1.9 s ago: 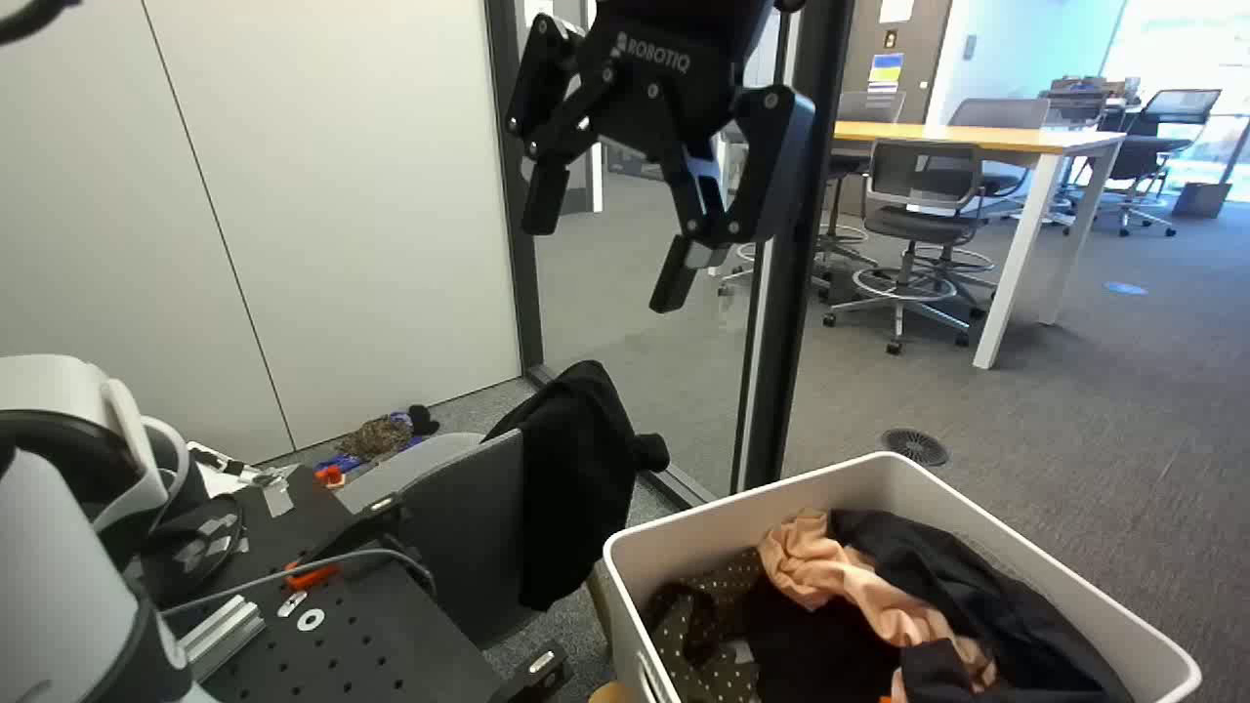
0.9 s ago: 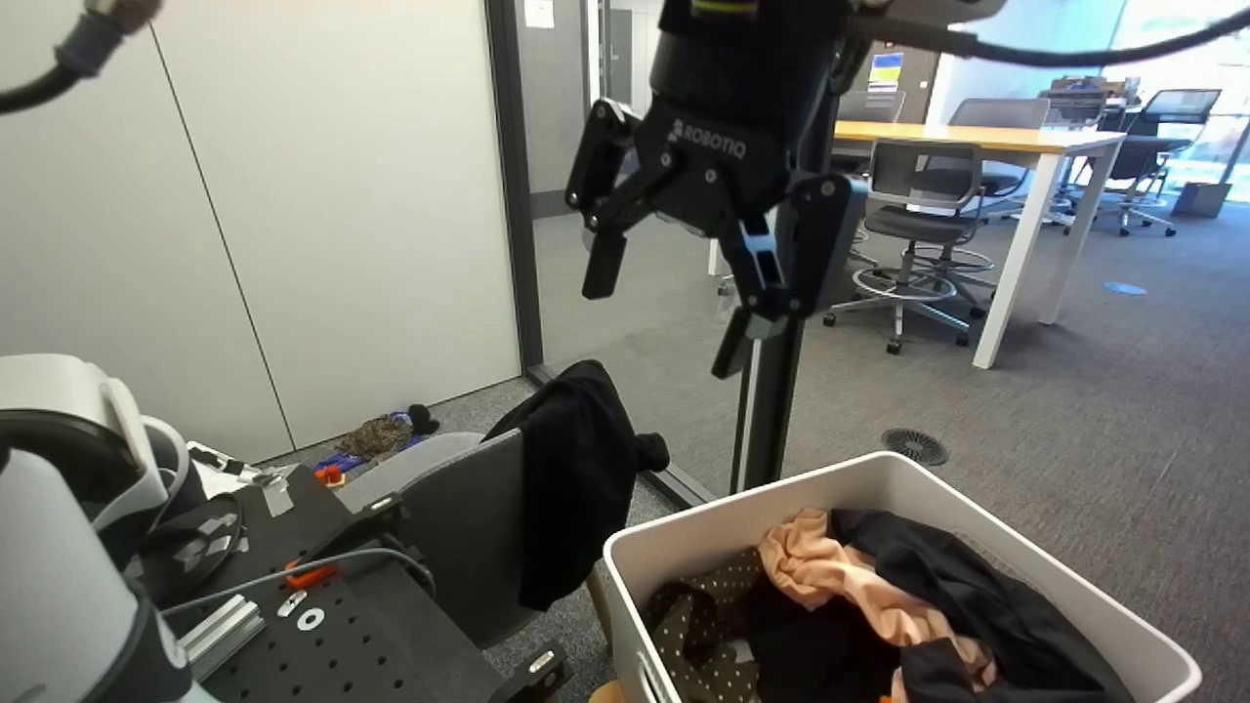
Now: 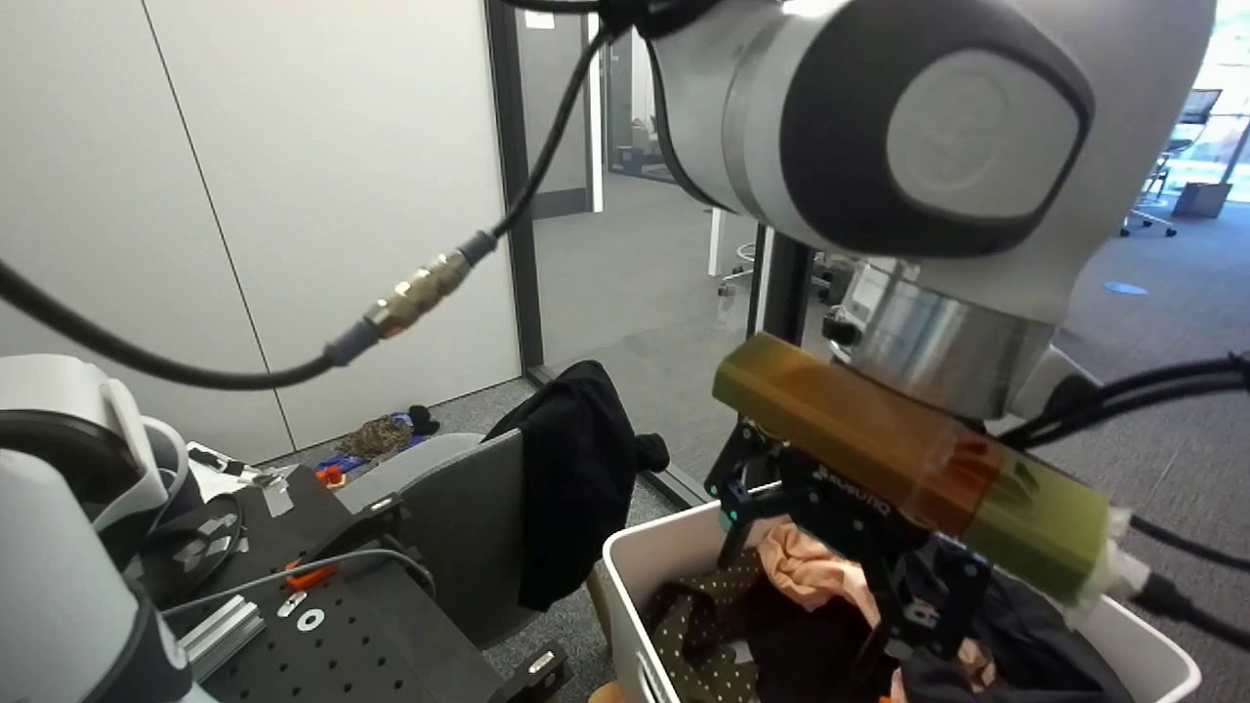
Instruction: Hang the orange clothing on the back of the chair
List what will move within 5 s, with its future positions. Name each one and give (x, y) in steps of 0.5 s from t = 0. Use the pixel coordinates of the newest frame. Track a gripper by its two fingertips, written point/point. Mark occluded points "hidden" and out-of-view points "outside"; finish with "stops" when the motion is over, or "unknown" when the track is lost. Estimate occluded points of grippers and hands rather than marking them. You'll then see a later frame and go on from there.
orange cloth: (887, 699) hidden hidden hidden hidden hidden hidden hidden hidden (831, 592) (789, 426)
gripper: (856, 665)/(730, 570) outside/(759, 670) outside outside outside outside outside outside (818, 670)/(808, 663) (827, 515)/(817, 511) (773, 353)/(765, 352)

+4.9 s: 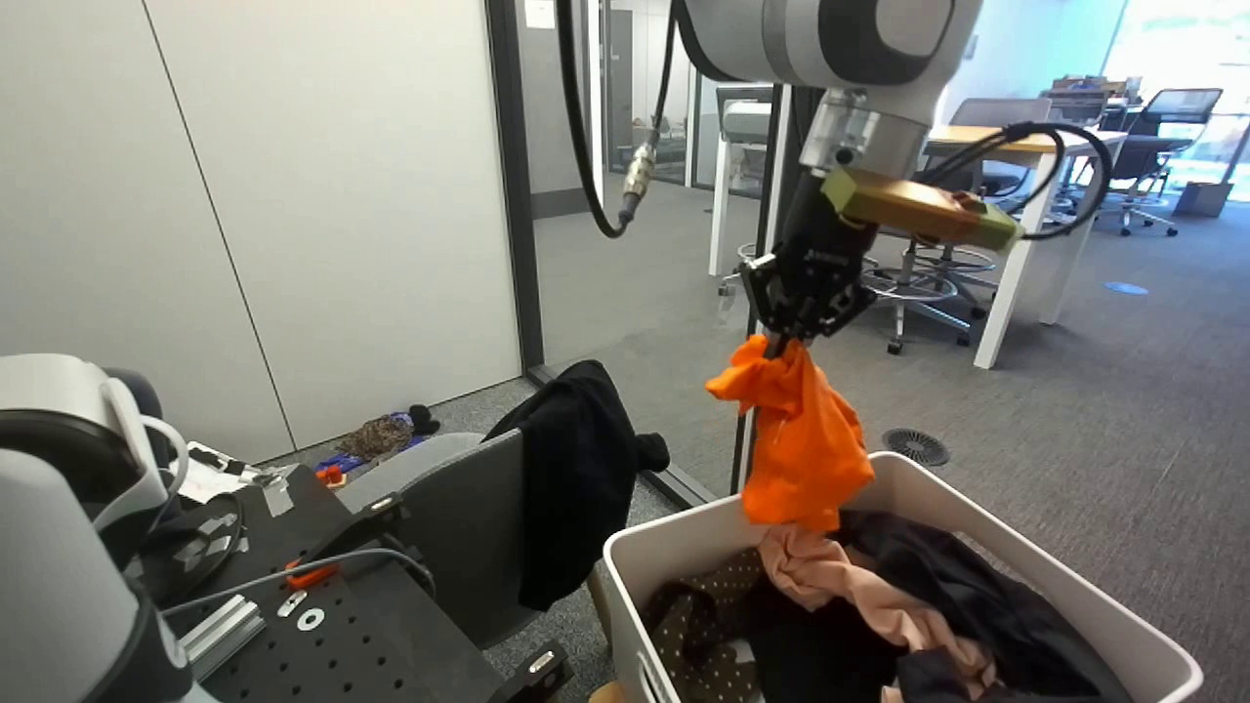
orange cloth: (799, 437) (726, 356) (628, 334) (545, 309) (506, 315) (497, 349) (519, 383) (538, 406) (543, 423) stops
gripper: (781, 370)/(772, 369) (711, 296)/(704, 296) (617, 260)/(611, 260) (528, 253)/(522, 252) (491, 241)/(485, 241) (488, 301)/(483, 300) (518, 334)/(514, 334) (544, 367)/(541, 367) (531, 387)/(528, 387) (524, 392)/(521, 393) (535, 398)/(522, 399)

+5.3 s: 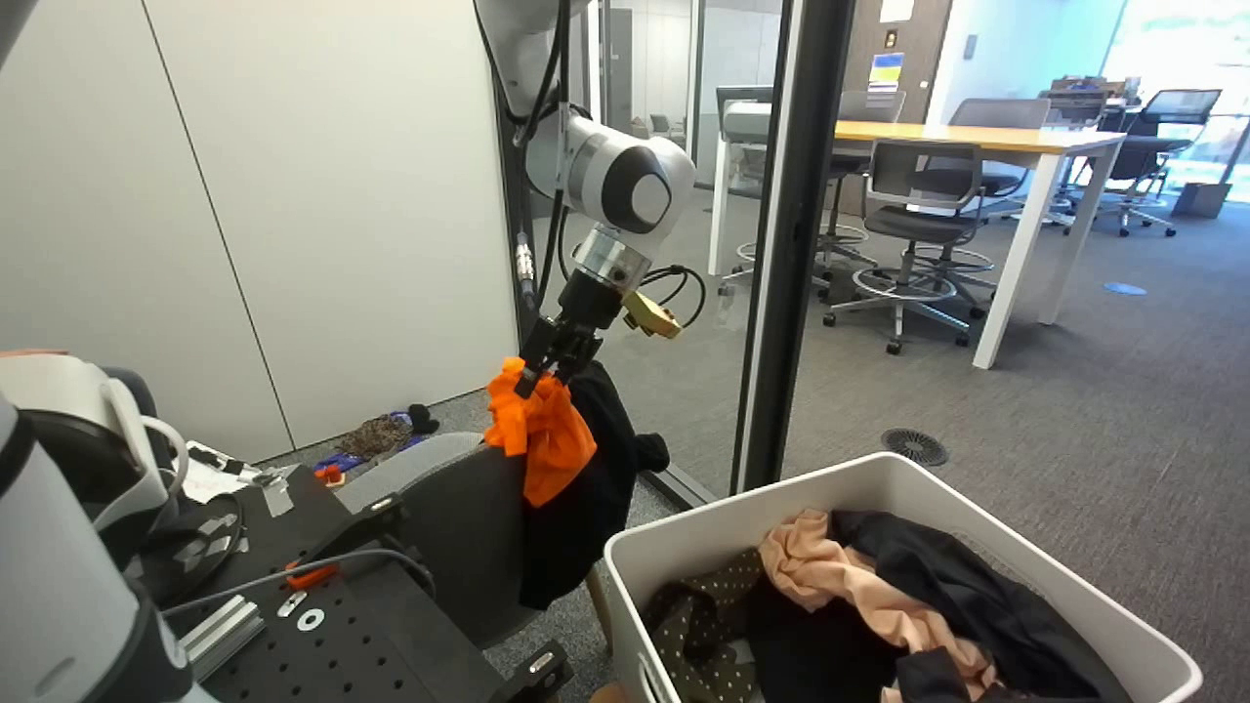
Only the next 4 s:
gripper: (549, 399)/(523, 398) (588, 405)/(548, 400) (660, 394)/(602, 383) (685, 329)/(597, 306) (632, 270)/(514, 233) (579, 257)/(484, 216) (510, 247)/(459, 206) (483, 261)/(452, 217) (483, 269)/(455, 222)

